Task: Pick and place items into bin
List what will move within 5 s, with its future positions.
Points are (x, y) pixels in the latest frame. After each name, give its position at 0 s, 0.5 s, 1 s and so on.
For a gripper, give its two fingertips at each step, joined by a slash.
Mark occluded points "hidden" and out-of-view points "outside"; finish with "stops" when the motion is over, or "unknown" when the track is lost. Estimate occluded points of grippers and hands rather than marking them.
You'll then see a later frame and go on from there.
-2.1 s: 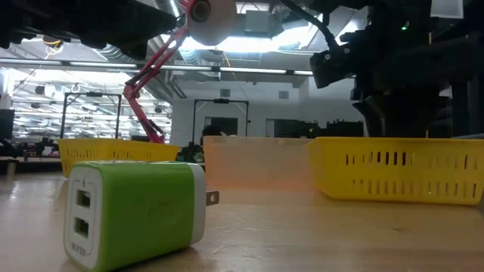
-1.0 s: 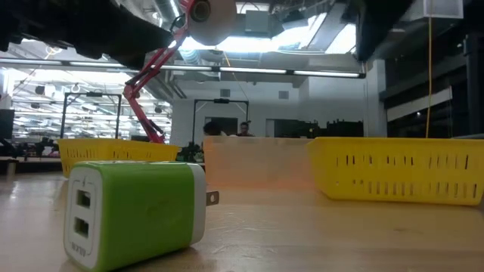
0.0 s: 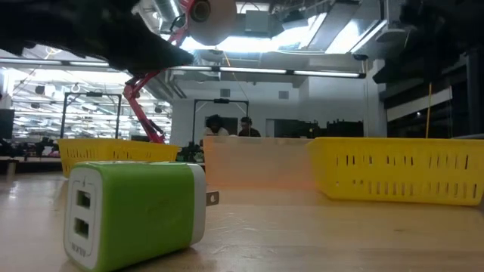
robot's left gripper: (193, 60)/(193, 60) (205, 73)/(205, 73) (206, 80)/(206, 80) (205, 85)/(205, 85) (200, 92)/(200, 92) (196, 87)/(196, 87) (194, 88)/(193, 88) (194, 88)/(194, 88) (192, 92)/(192, 92) stops
robot's right gripper: (377, 82)/(377, 82) (375, 89)/(375, 89) (375, 107)/(375, 107) (380, 122)/(380, 122) (408, 147)/(408, 147) (405, 151)/(407, 152) (394, 158)/(412, 168) (382, 162)/(395, 173) (375, 163)/(392, 176) (371, 165)/(388, 177) (369, 169)/(386, 181)

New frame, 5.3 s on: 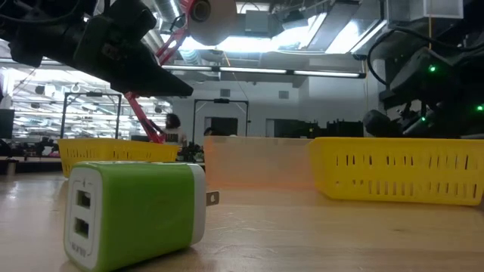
robot's left gripper: (192, 92)/(192, 92) (192, 92)/(192, 92) (196, 80)/(196, 80) (203, 63)/(203, 62) (210, 64)/(210, 64) (212, 69)/(212, 69) (212, 70)/(212, 70) (226, 65)/(226, 65) (251, 79)/(251, 79) (264, 76)/(264, 76) (280, 96)/(280, 96)
robot's right gripper: (368, 171)/(384, 182) (364, 163)/(380, 173) (357, 140)/(370, 149) (358, 143)/(369, 151) (351, 138)/(361, 146) (343, 120)/(351, 126) (354, 141)/(362, 144) (370, 150)/(375, 151) (374, 157)/(374, 157) (366, 161)/(366, 161) (365, 175)/(365, 175)

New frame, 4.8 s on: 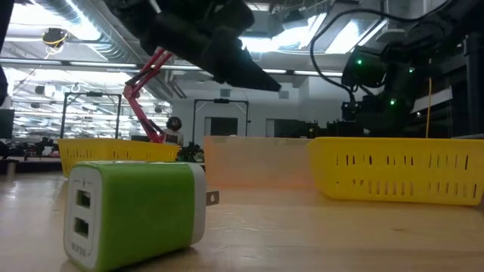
robot's left gripper: (279, 88)/(279, 88) (281, 96)/(281, 96) (281, 95)/(281, 95) (281, 95)/(281, 95) (281, 95)/(281, 95) (282, 93)/(282, 93) (287, 79)/(288, 78) (293, 91)/(296, 89) (313, 114)/(317, 111) (312, 117)/(320, 111) (320, 135)/(329, 131)
robot's right gripper: (364, 174)/(364, 174) (365, 170)/(365, 170) (370, 171)/(370, 171) (370, 171)/(370, 171) (372, 182)/(372, 182) (374, 184)/(374, 184) (373, 184)/(373, 184) (371, 183)/(371, 183) (369, 183)/(369, 183) stops

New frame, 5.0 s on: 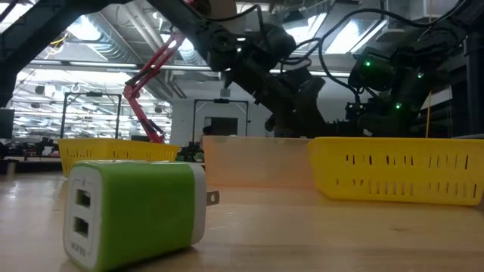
robot's left gripper: (320, 135)/(329, 131) (316, 133)/(325, 129) (317, 142)/(326, 138) (317, 147)/(326, 144) (319, 150)/(328, 147) (314, 153)/(322, 150) (317, 148)/(326, 145) (323, 144)/(332, 142) (323, 146)/(331, 144) (327, 132)/(334, 130) (334, 98)/(337, 95)
robot's right gripper: (367, 181)/(367, 181) (366, 181)/(366, 181) (366, 181)/(366, 181) (365, 181)/(365, 181) (364, 180)/(364, 180) (364, 180)/(364, 180) (364, 180)/(364, 180) (364, 180)/(364, 180) (365, 180)/(365, 180) (375, 186)/(375, 186) (365, 153)/(365, 153)

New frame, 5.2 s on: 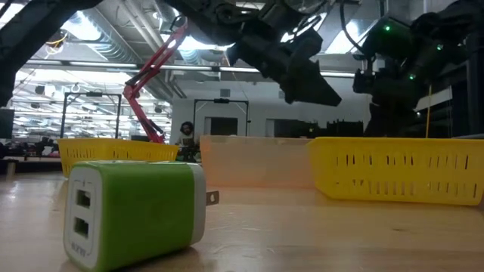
yellow slotted basket: (401, 170) (401, 170) (401, 170) (401, 170) (401, 170) (401, 170) (409, 171) (417, 171) stops
robot's left gripper: (338, 101)/(340, 99) (355, 84)/(355, 84) (322, 63)/(322, 63) (291, 66)/(291, 65) (270, 58)/(270, 57) (269, 58)/(269, 57) (269, 58)/(269, 57) (269, 57)/(269, 57) (269, 57)/(269, 57) (269, 58)/(269, 57) (268, 53)/(268, 53)
robot's right gripper: (361, 147)/(361, 147) (349, 159)/(349, 159) (345, 163)/(345, 163) (345, 174)/(345, 174) (357, 183)/(357, 183) (367, 188)/(367, 188) (394, 194)/(394, 194) (397, 183)/(397, 183) (384, 174)/(384, 174) (377, 190)/(377, 190) (341, 188)/(341, 188)

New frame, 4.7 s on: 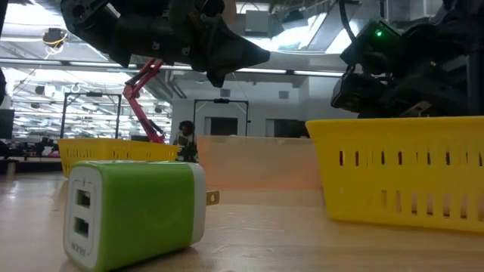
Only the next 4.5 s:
translucent orange bin: (261, 163) (255, 163) stops
small flat white box: hidden hidden (307, 189) (307, 189) (307, 189) (307, 189) (307, 189) (305, 183) (308, 167) (309, 163)
robot's left gripper: (269, 56)/(269, 55) (267, 49)/(267, 49) (264, 56)/(264, 56) (252, 89)/(252, 89) (246, 112)/(251, 96) (265, 154)/(274, 134) (261, 154)/(272, 135) (260, 155)/(271, 137) (269, 172)/(283, 154) (288, 166)/(301, 147)
robot's right gripper: (359, 192)/(359, 192) (316, 187)/(316, 187) (309, 149)/(309, 149) (332, 164)/(332, 164) (344, 172)/(344, 172) (362, 176)/(362, 176) (351, 167)/(351, 167) (350, 186)/(350, 186) (352, 188)/(352, 188) (356, 192)/(356, 192)

